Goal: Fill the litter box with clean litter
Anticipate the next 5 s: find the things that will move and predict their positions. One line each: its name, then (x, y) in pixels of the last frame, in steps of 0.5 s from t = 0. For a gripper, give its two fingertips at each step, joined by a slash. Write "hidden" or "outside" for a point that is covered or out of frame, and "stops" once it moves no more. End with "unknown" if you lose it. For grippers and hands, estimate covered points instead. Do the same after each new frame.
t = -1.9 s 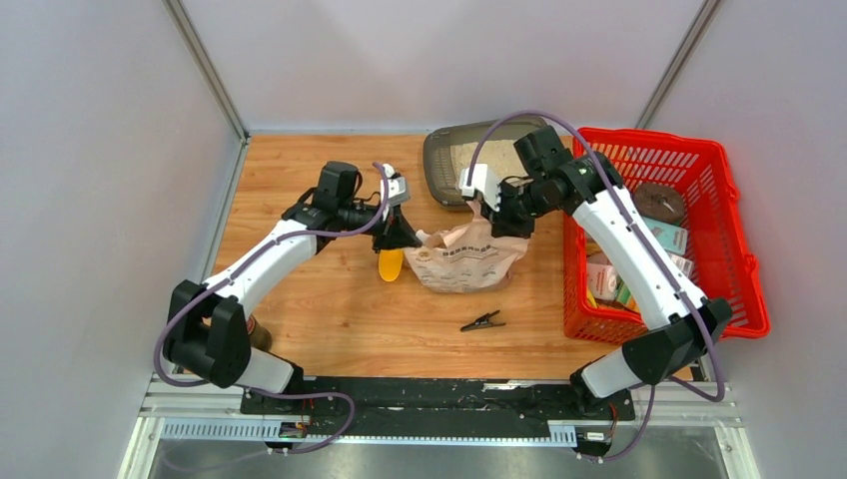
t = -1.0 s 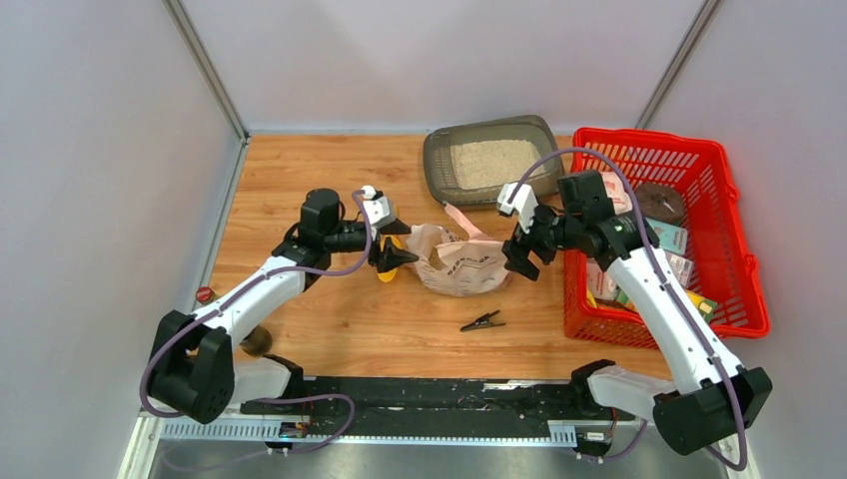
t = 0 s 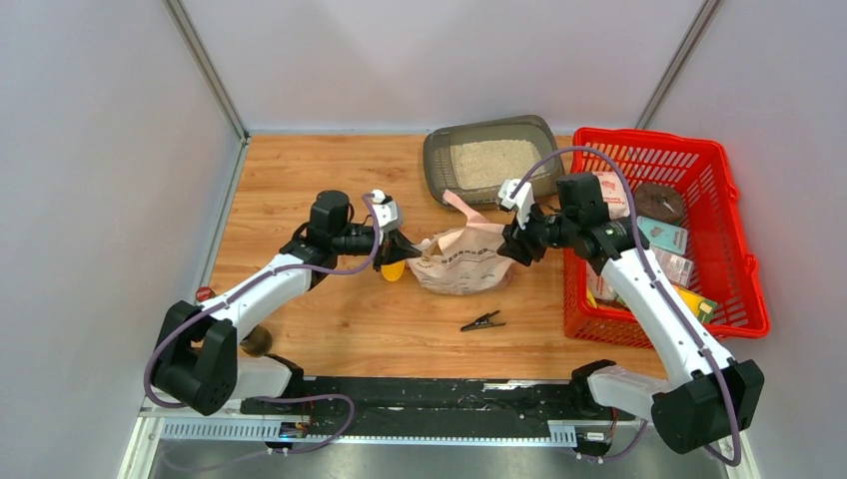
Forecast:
pink litter bag: (459, 258) (440, 253) (437, 248) (438, 264) (438, 262) (438, 262) (438, 266) stops
yellow scoop: (393, 247) (376, 244) stops
robot's left gripper: (420, 252)/(420, 252) (393, 249)/(393, 249) (389, 250)/(389, 250) (376, 242)/(384, 257) (366, 251)/(374, 272) (388, 235)/(396, 257) (376, 231)/(385, 252) (392, 243)/(398, 264) (394, 245)/(399, 266) (411, 246)/(415, 268) (422, 251)/(422, 251)
robot's right gripper: (498, 251)/(504, 237) (480, 245)/(480, 245) (481, 235)/(481, 235) (484, 254)/(495, 226) (482, 247)/(495, 212) (479, 247)/(493, 212) (452, 240)/(460, 194) (428, 252)/(428, 208) (418, 258)/(414, 211) (431, 269)/(426, 222) (439, 290)/(424, 246)

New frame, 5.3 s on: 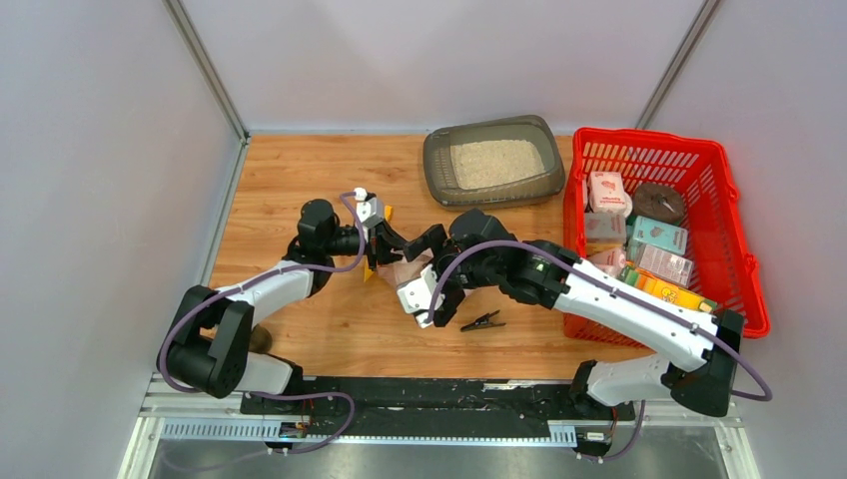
robot's right gripper: (424, 289)/(406, 247) (417, 274)/(396, 234) (424, 292)/(418, 282) (442, 317)/(442, 317) (444, 309)/(444, 308) (464, 311)/(464, 311) (450, 261)/(450, 260) (441, 297)/(441, 297) (429, 281)/(429, 281) (414, 277)/(414, 277) (412, 279)/(406, 249)

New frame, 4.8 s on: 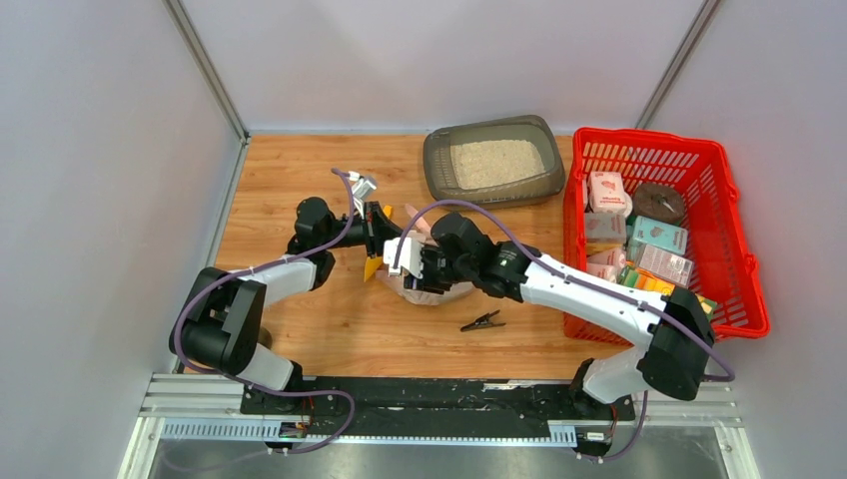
robot's left gripper: (419, 243)/(419, 243) (401, 221)/(406, 238) (377, 270)/(387, 302) (396, 261)/(411, 289) (410, 266)/(423, 296) (412, 271)/(422, 286) (412, 278)/(414, 280) (415, 277)/(415, 277) (417, 272)/(417, 272) (416, 267)/(416, 267) (410, 256)/(410, 256)
robot's right gripper: (412, 283)/(413, 268) (422, 262)/(416, 231) (435, 246)/(434, 212) (446, 240)/(448, 206) (450, 224)/(457, 190) (447, 227)/(456, 194) (432, 193)/(438, 174) (430, 224)/(432, 213) (415, 237)/(416, 228) (407, 236)/(407, 231) (405, 240)/(405, 240)

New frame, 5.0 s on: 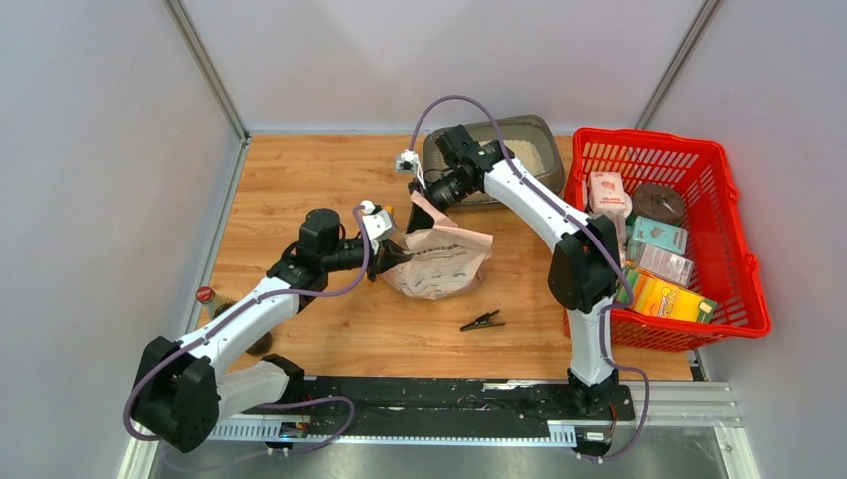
robot's left gripper: (410, 255)/(410, 255) (401, 227)/(413, 248) (401, 225)/(411, 251) (406, 243)/(408, 272) (405, 251)/(405, 283) (412, 256)/(412, 259) (412, 259)/(412, 259) (415, 245)/(415, 245) (418, 236)/(418, 236) stops
robot's right gripper: (405, 241)/(405, 241) (408, 242)/(408, 242) (408, 246)/(408, 246) (410, 249)/(410, 249) (411, 251)/(411, 251) (413, 249)/(413, 249) (437, 235)/(440, 210) (477, 275)/(489, 237) (453, 257)/(471, 227) (425, 241)/(434, 209) (411, 256)/(416, 227)

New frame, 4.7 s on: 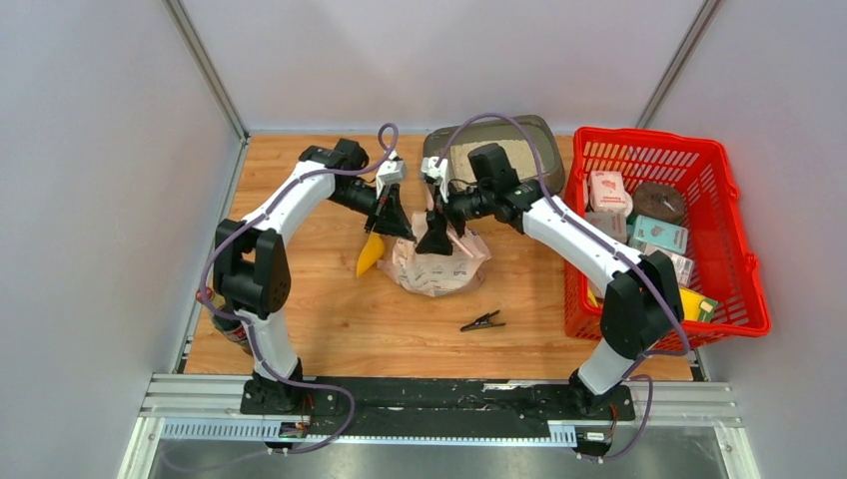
yellow scoop: (375, 242) (373, 241) (367, 242) (351, 240) (344, 239) stops
robot's left gripper: (415, 237)/(415, 237) (415, 227)/(415, 227) (408, 226)/(408, 226) (414, 219)/(414, 219) (398, 204)/(405, 214) (385, 243)/(382, 270) (399, 241)/(403, 264) (405, 223)/(410, 248) (417, 242)/(417, 259) (422, 248)/(422, 248) (409, 251)/(409, 251)
robot's right gripper: (416, 250)/(422, 219) (407, 249)/(414, 223) (399, 242)/(413, 219) (401, 237)/(408, 223) (402, 237)/(403, 235) (409, 245)/(410, 243) (410, 244)/(411, 242) (411, 245)/(411, 243) (410, 245)/(411, 243) (419, 238)/(428, 220) (448, 241)/(463, 217)

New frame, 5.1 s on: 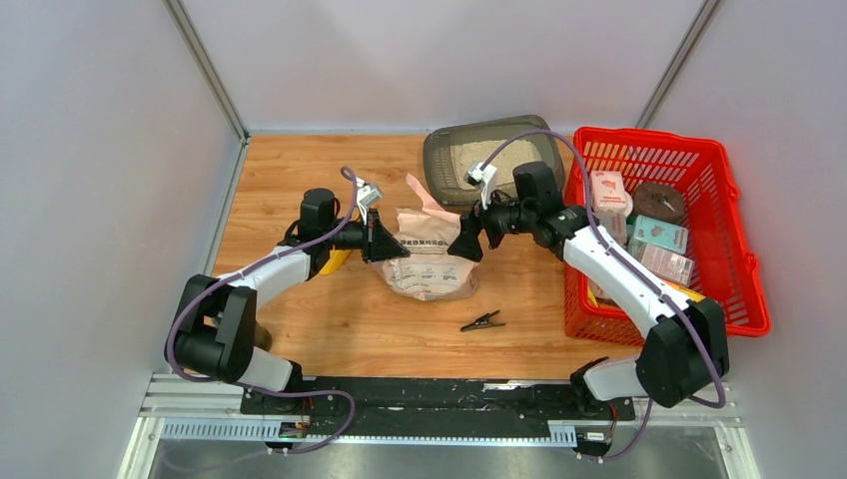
pink litter bag: (427, 255) (427, 254) (426, 254) (424, 252) (423, 251) (420, 249) (420, 249) (419, 250) (414, 258) (410, 264) (409, 269)
robot's left gripper: (409, 251)/(409, 251) (404, 254)/(404, 254) (403, 255)/(403, 255) (403, 252)/(403, 252) (401, 254)/(401, 254) (399, 254)/(399, 254) (397, 255)/(397, 255) (397, 250)/(397, 250) (390, 261)/(390, 261) stops
robot's right gripper: (448, 250)/(464, 226) (445, 253)/(459, 236) (448, 257)/(467, 235) (444, 264)/(463, 244) (442, 255)/(453, 245) (441, 243)/(449, 240) (434, 243)/(442, 239) (435, 241)/(436, 240) (439, 246)/(439, 246) (436, 246)/(436, 246) (437, 230)/(444, 241)

